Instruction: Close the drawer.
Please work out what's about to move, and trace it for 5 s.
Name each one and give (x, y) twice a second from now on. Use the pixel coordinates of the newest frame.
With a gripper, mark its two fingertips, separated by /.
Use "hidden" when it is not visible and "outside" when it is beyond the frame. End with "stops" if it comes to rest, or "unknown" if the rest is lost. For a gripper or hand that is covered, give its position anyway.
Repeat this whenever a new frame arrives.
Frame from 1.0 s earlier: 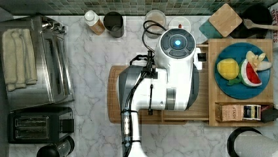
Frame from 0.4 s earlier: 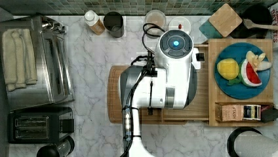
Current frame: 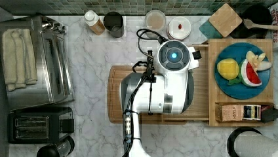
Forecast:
wooden drawer with black handle: (185, 82) (185, 82) (185, 82) (185, 82) (185, 82) (185, 82) (185, 82) (185, 82) (193, 82) (209, 82) (225, 82)
small green bowl: hidden (181, 72) (181, 72) (181, 72) (181, 72) (181, 72) (181, 72) (181, 72) (188, 72) hidden hidden
gripper: (166, 71)/(162, 69) (154, 80)/(151, 78) (137, 80)/(133, 79) (135, 78)/(132, 78) (135, 81)/(131, 81) (135, 79)/(131, 79) (136, 86)/(133, 86) (142, 89)/(139, 89) (154, 88)/(151, 89) (170, 90)/(167, 91) (189, 89)/(185, 89)

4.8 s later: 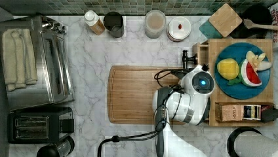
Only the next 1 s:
wooden drawer with black handle: (220, 82) (231, 82) (231, 82)
gripper: (182, 89)/(179, 89) (193, 89)/(189, 89) (192, 88)/(189, 89)

